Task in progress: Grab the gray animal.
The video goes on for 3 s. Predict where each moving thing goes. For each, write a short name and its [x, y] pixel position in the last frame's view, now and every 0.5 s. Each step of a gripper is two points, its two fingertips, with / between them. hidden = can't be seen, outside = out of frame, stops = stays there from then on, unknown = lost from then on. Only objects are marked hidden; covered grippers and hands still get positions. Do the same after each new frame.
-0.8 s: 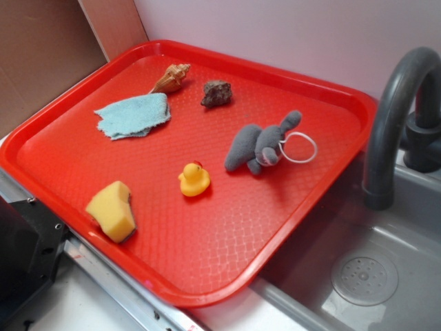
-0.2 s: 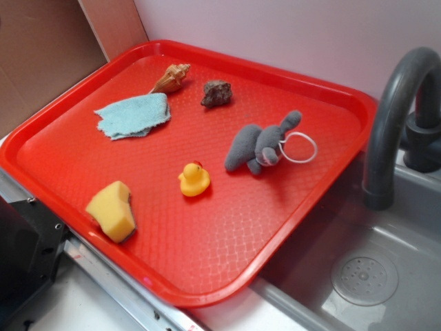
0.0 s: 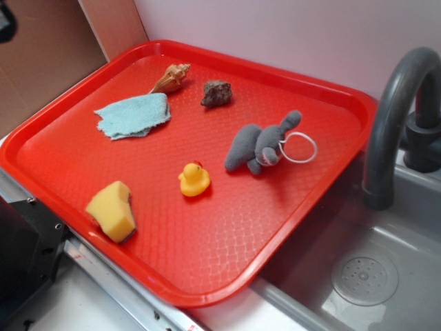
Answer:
gray plush animal: [262, 144] [262, 144] [262, 144] [262, 144] [265, 148] [253, 147] [245, 147]
robot's right gripper: outside/[13, 26] outside/[130, 40] [237, 51]/[221, 89] [271, 104]/[250, 139] [286, 142]/[259, 178] [286, 151]/[268, 181] [196, 88]/[192, 109]

